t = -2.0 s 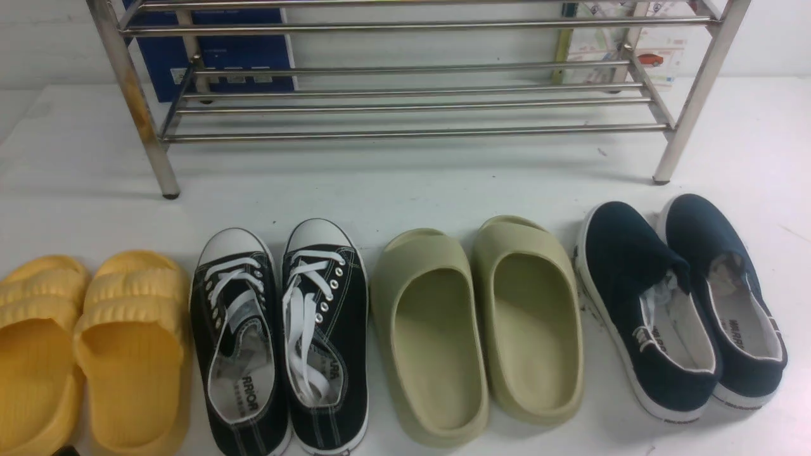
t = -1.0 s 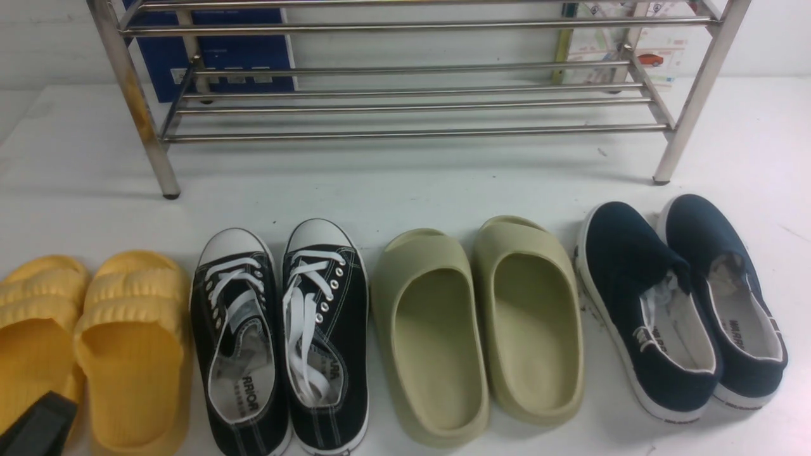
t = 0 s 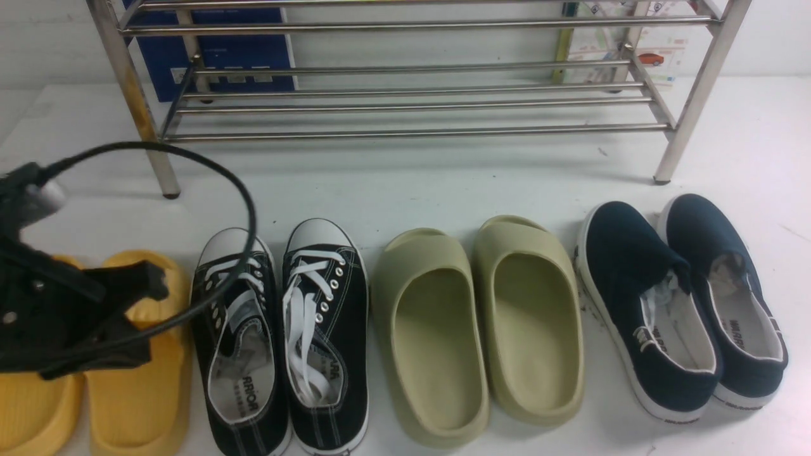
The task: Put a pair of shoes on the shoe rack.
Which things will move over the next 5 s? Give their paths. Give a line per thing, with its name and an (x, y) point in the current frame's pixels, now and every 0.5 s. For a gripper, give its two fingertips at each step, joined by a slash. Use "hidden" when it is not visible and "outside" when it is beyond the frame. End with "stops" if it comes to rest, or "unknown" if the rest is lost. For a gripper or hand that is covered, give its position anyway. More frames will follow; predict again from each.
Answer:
black lace-up sneaker: (241, 343) (241, 343) (241, 343) (234, 342) (249, 207) (254, 133) (257, 104) stops
robot's left gripper: (139, 351)/(139, 351) (182, 363)/(200, 358) (203, 414)/(245, 402) (199, 406)/(202, 405) (199, 262)/(202, 261) (224, 175)/(226, 175) (231, 145)/(233, 144) (225, 133)/(233, 132) (212, 102)/(239, 96) (259, 169)/(261, 169) (254, 189)/(254, 189)

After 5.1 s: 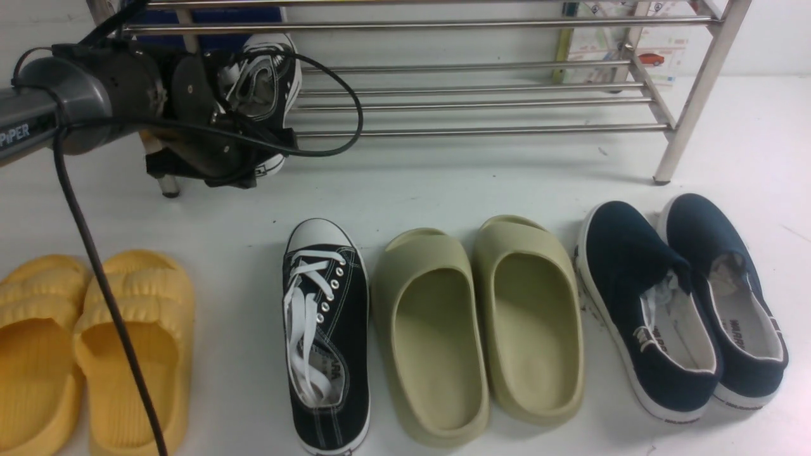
black lace-up sneaker: (326, 337) (326, 337) (326, 337) (326, 337) (326, 337) (322, 319) (331, 202) (342, 122) (358, 104) (347, 98) (345, 101)
robot's left gripper: (252, 179)/(252, 179) (256, 169)/(256, 169) (248, 220)/(248, 220) (254, 379)/(279, 373) (285, 401)/(314, 394) (272, 379)/(280, 376) (290, 249)/(298, 247) (316, 154)/(322, 153) (330, 139)/(336, 138) (314, 129)/(321, 127) (311, 107)/(335, 99)

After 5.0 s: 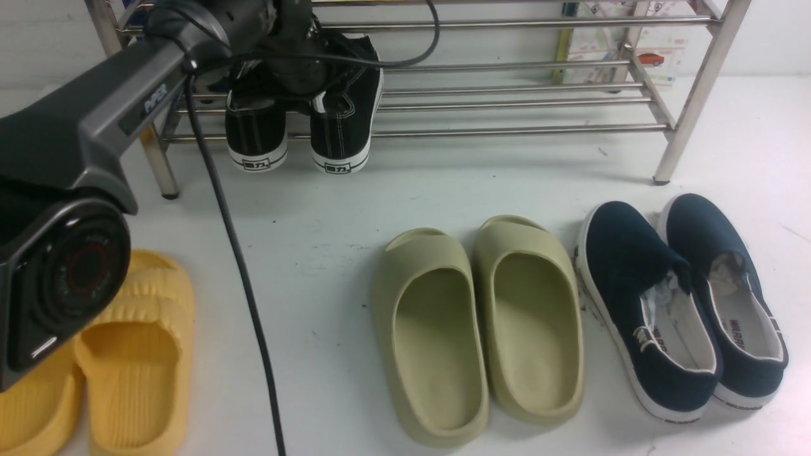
robot's left gripper: (311, 107)/(335, 99) (319, 146)/(319, 146) (331, 188)/(331, 188) (328, 132)/(328, 132) (319, 166)/(319, 166) (310, 224)/(310, 224) (272, 337)/(272, 337) (240, 336)/(240, 336) (43, 410)/(43, 410) outside outside

